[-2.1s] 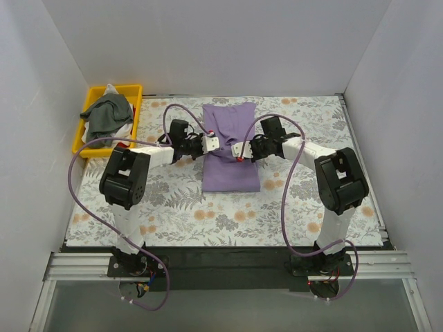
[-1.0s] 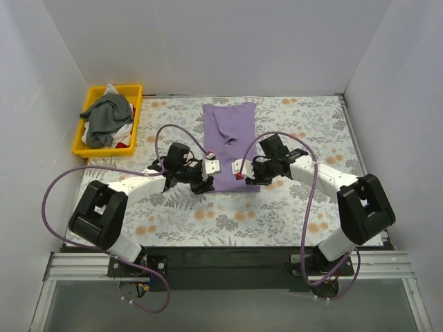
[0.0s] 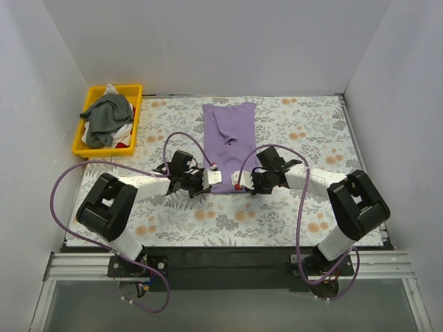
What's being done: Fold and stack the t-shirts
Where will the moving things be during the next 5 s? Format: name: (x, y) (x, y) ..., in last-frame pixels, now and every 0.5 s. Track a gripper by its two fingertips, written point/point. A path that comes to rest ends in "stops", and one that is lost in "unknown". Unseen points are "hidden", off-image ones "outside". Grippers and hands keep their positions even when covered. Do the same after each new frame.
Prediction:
purple t-shirt: (230, 148) (229, 144) (228, 156) (229, 172) (228, 171) (229, 171) (229, 179) (227, 170) (230, 164) stops
robot's left gripper: (210, 191)/(211, 192) (214, 177)/(214, 178) (207, 182)/(207, 184) (202, 159)/(202, 160) (206, 143)/(206, 145) (208, 150)/(208, 151) (206, 153)/(207, 154) (204, 149)/(205, 150) (191, 128)/(198, 131) (220, 176)/(226, 174) (211, 182)/(217, 177)
robot's right gripper: (254, 190)/(254, 190) (254, 174)/(254, 174) (259, 179)/(259, 179) (256, 164)/(256, 164) (254, 147)/(254, 147) (252, 150)/(252, 150) (252, 153)/(252, 153) (247, 148)/(247, 148) (255, 126)/(262, 111) (237, 167)/(244, 162) (247, 174)/(255, 175)

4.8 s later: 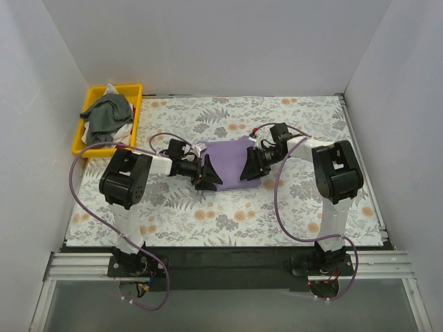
purple t-shirt: (231, 164) (233, 164) (244, 161) (267, 153) (314, 142) (328, 139) (329, 139) (329, 139) (321, 124) (318, 114) (318, 113)
robot's left gripper: (216, 189)/(222, 183) (198, 154)/(208, 155) (171, 145)/(188, 147) (169, 146)/(186, 149) (170, 148)/(186, 151) (170, 144)/(187, 147) (169, 139)/(187, 143) (169, 140)/(186, 144) (169, 146)/(186, 150) (169, 147)/(187, 150) (166, 136)/(184, 134)
robot's right gripper: (240, 178)/(247, 179) (253, 155)/(264, 151) (228, 165)/(245, 152) (252, 163)/(269, 154) (324, 147)/(344, 143) (328, 141)/(348, 135) (324, 171)/(345, 166) (321, 167)/(341, 163) (318, 144)/(337, 142) (312, 133)/(331, 131) (322, 111)/(346, 102)

